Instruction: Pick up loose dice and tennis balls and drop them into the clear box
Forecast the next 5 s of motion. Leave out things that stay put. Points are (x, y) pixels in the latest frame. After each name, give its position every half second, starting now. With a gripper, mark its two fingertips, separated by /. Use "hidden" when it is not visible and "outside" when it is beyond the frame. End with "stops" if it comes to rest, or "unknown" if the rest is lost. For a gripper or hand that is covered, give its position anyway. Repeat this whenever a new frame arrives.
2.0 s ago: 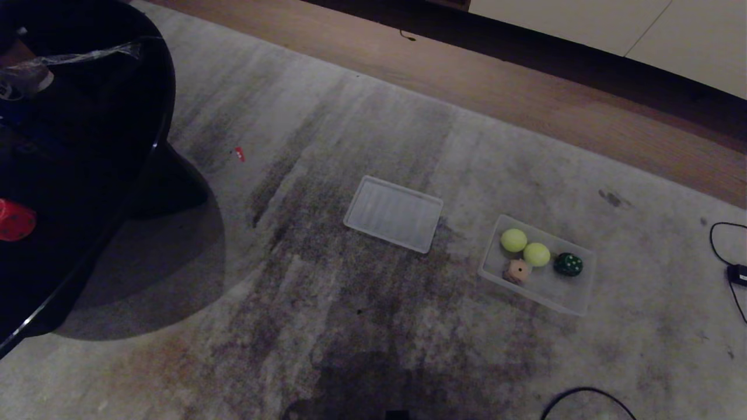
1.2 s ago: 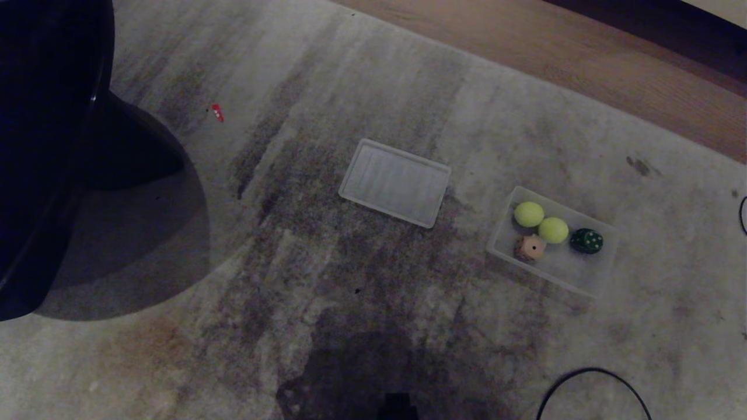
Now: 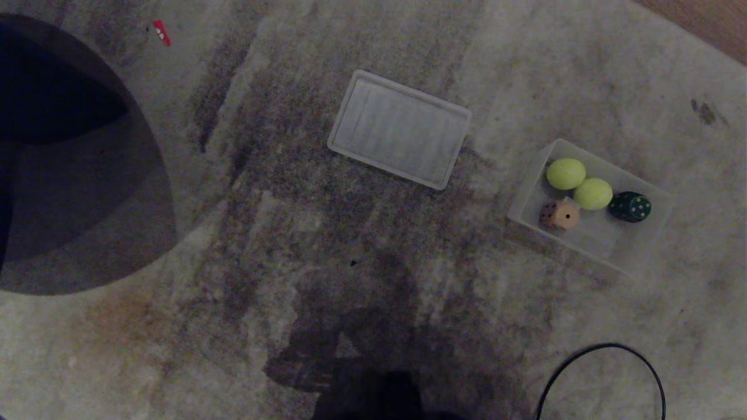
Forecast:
yellow die: hidden hidden hidden (714, 312) (654, 238) (642, 232) (638, 237) (623, 229) (616, 225) stops
robot's right gripper: outside outside outside (702, 301)/(739, 307) (630, 205)/(660, 214) (623, 226)/(653, 235) (637, 230)/(681, 241) (646, 232)/(701, 245) (715, 311)/(718, 311) outside outside

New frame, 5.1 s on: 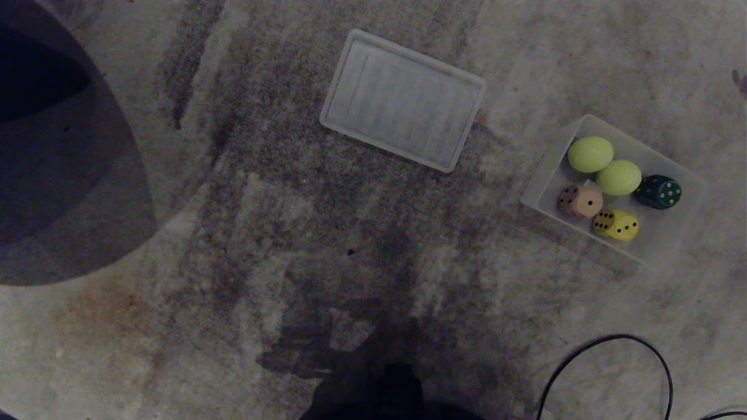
yellow die: (616, 225) (616, 225) (608, 229) (589, 240) (576, 252) (563, 265) (553, 278) (543, 292) (539, 306) (535, 320) (531, 335)

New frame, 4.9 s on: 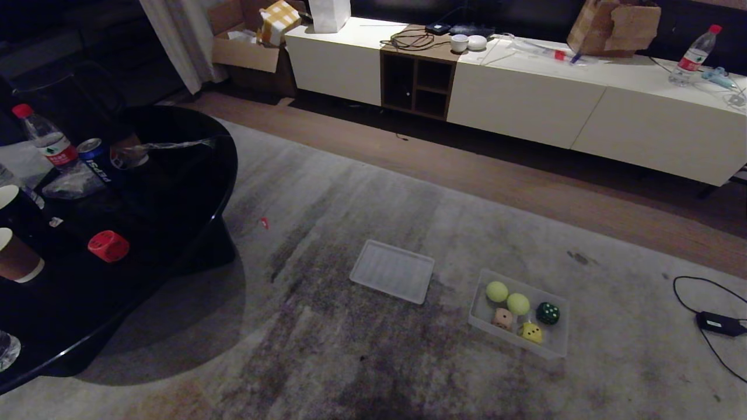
yellow die: (531, 333) (529, 349) (527, 363) (530, 375) (542, 384) hidden hidden hidden hidden hidden hidden

